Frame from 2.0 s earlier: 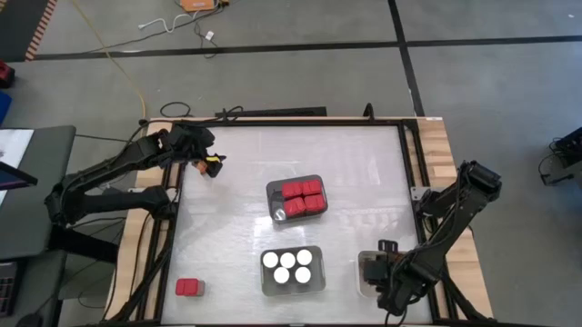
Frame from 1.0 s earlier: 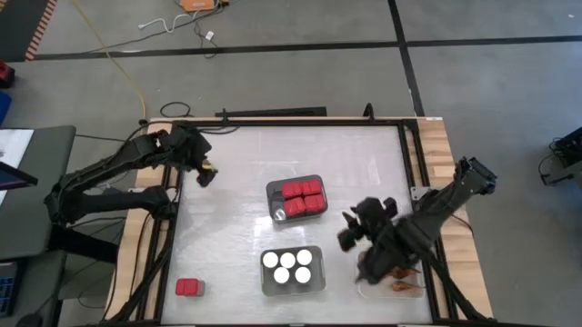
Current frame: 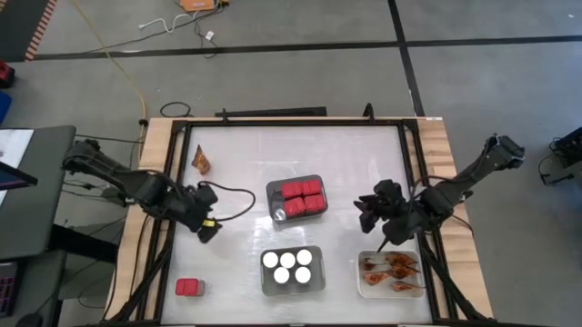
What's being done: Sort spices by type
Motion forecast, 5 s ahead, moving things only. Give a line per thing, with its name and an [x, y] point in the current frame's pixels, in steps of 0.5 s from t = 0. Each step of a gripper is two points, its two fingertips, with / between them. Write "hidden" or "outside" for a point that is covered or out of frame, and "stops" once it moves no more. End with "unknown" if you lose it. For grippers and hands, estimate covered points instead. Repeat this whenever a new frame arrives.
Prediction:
robot's left gripper: [215, 210]/[222, 226] [207, 227]/[221, 233] [201, 224]/[217, 228] [191, 218]/[202, 232] [193, 250]/[196, 269] [181, 273]/[182, 294] [189, 276]/[188, 297] [192, 276]/[188, 298] [188, 266]/[182, 279] [213, 218]/[204, 228] [236, 202]/[225, 208]
robot's right gripper: [353, 202]/[359, 198] [354, 203]/[359, 197] [353, 197]/[358, 191] [353, 186]/[358, 182] stops

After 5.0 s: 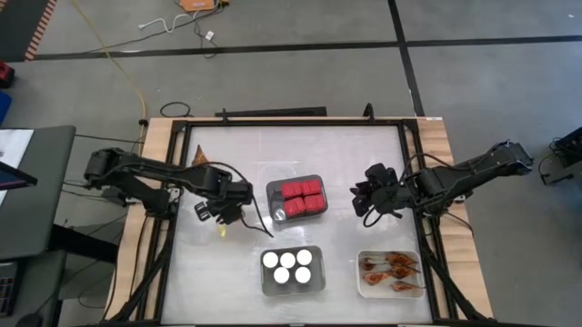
red meat block: hidden hidden [243, 212] [243, 212] [243, 212] [243, 212] [243, 212] hidden hidden hidden [276, 197]
robot's left gripper: [236, 202]/[225, 208] [251, 202]/[234, 211] [238, 194]/[228, 213] [236, 194]/[254, 203] [236, 210]/[256, 205] [231, 210]/[250, 200] [233, 214]/[250, 203] [237, 213]/[250, 205] [248, 206]/[259, 201] [260, 180]/[271, 175] [270, 193]/[282, 189]
robot's right gripper: [350, 189]/[356, 184] [350, 189]/[355, 185] [355, 185]/[361, 180] [363, 186]/[364, 179] stops

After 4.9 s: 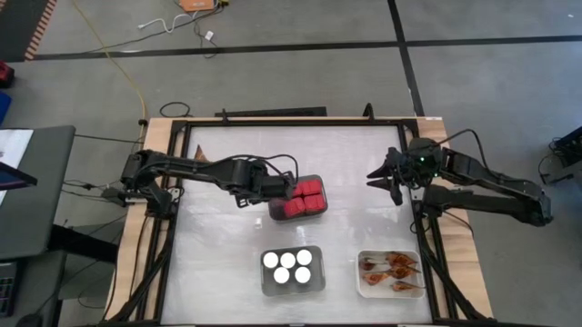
robot's left gripper: [270, 191]/[282, 187] [269, 198]/[281, 195] [271, 199]/[283, 196] [272, 195]/[284, 193] [271, 196]/[283, 194] [268, 196]/[281, 195] [267, 194]/[279, 193] [277, 198]/[290, 197] [276, 197]/[289, 196] [272, 195]/[285, 194] [284, 192]/[297, 190]

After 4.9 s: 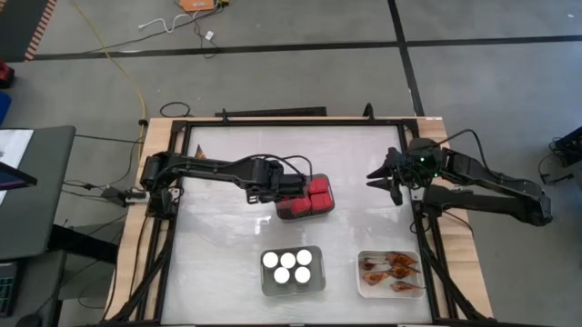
robot's left gripper: [277, 193]/[290, 192] [271, 195]/[285, 194] [277, 194]/[290, 192] [285, 195]/[298, 193] [285, 193]/[297, 191] [286, 197]/[300, 196] [286, 199]/[302, 199] [282, 199]/[298, 199] [284, 192]/[301, 194] [278, 199]/[294, 200] [275, 198]/[291, 199]

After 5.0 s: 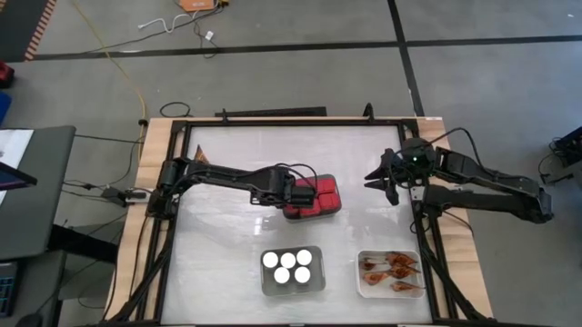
brown chicken wing: [201, 161] [201, 161] [201, 161] [201, 161] hidden [201, 161] [207, 161] [238, 160] [269, 160] [289, 164] [298, 167]
robot's left gripper: [275, 198]/[291, 199] [272, 182]/[289, 187] [279, 179]/[295, 183] [255, 179]/[270, 184] [203, 160]/[218, 162] [188, 146]/[204, 151] [196, 159]/[205, 161] [224, 151]/[224, 151] [259, 155]/[259, 155] [294, 165]/[294, 165] [295, 169]/[295, 169]
robot's right gripper: [364, 185]/[364, 178] [364, 185]/[364, 178] [364, 185]/[364, 178] [360, 180]/[361, 174] [339, 169]/[341, 165] [325, 169]/[326, 165] [334, 165]/[333, 161] [335, 161]/[335, 157] [332, 169]/[330, 157] [319, 184]/[316, 169] [301, 182]/[299, 167]

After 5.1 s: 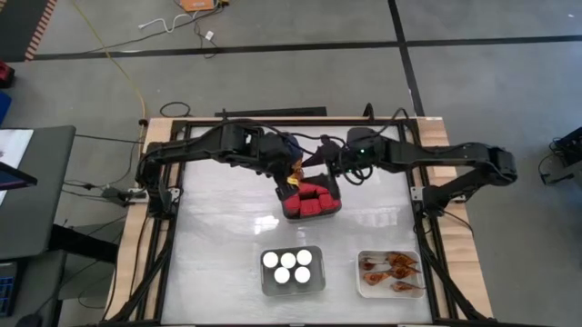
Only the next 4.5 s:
brown chicken wing: [296, 167] [300, 168] [299, 168] [301, 170] [331, 163] [366, 161] [358, 202] [354, 247] [365, 270] [380, 287]
robot's left gripper: [294, 169]/[294, 169] [295, 169]/[295, 169] [297, 169]/[297, 169] [297, 168]/[297, 168] [296, 162]/[300, 172] [268, 145]/[277, 155] [254, 168]/[261, 176] [229, 176]/[236, 182] stops
robot's right gripper: [300, 182]/[299, 167] [310, 170]/[310, 154] [301, 183]/[299, 169] [301, 174]/[301, 173] [311, 165]/[311, 165] [365, 159]/[365, 159] [364, 196]/[364, 196] [350, 243]/[350, 243] [372, 290]/[372, 290] [385, 291]/[385, 291]

